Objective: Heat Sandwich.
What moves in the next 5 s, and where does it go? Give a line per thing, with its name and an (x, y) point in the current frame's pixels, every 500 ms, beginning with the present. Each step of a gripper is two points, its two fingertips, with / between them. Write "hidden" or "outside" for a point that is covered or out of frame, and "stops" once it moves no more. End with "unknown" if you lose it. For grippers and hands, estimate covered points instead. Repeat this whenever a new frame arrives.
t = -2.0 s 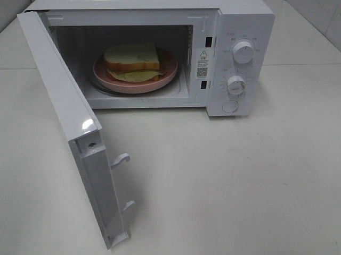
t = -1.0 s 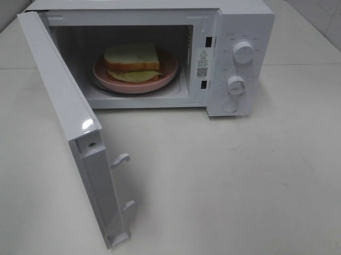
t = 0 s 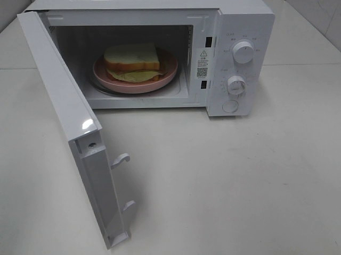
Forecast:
white microwave door: (72, 121) (72, 121) (72, 121) (72, 121) (72, 121) (72, 121) (93, 109) (116, 87) (126, 71) (126, 69) (126, 67)
left gripper: outside outside outside outside outside (43, 87)/(44, 95) (63, 81)/(65, 90) (103, 72)/(105, 80) (141, 61)/(143, 69) (173, 52)/(176, 59) (188, 55)/(191, 61)

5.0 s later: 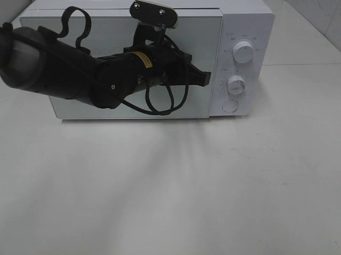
left gripper: (188, 55)/(191, 61) (197, 54)/(200, 60) (198, 54)/(201, 59) (190, 50)/(193, 56) (181, 54)/(184, 61) (185, 87)/(191, 95) (156, 133)/(163, 148) (86, 122)/(92, 134) outside outside outside

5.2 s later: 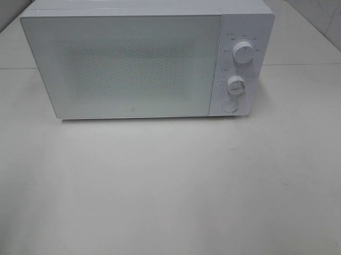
right gripper: outside outside outside outside outside outside outside outside outside (338, 50)/(317, 58) (331, 67)/(304, 71)

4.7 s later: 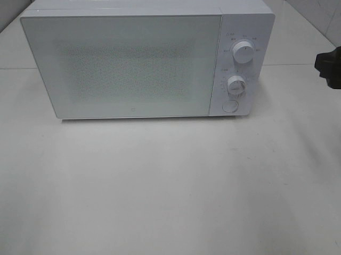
right gripper: (338, 50)/(317, 58) (326, 79)/(296, 79) (303, 92)/(270, 87) (293, 104)/(259, 100) (284, 113)/(250, 110) (271, 105)/(241, 103) (258, 94)/(232, 93) (251, 86)/(223, 85) (249, 84)/(217, 84) stops

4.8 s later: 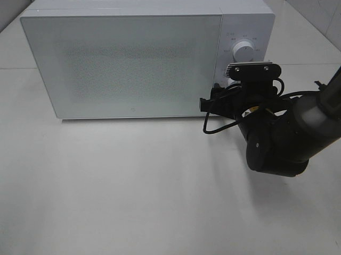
right gripper: (248, 84)/(217, 85) (246, 84)/(221, 84) (244, 84)/(226, 83) (244, 86)/(228, 82) (241, 89)/(230, 80) (236, 93)/(237, 77) (233, 92)/(239, 76) (234, 93)/(240, 76) (234, 93)/(241, 76) (234, 96)/(242, 75) (231, 104)/(242, 72)

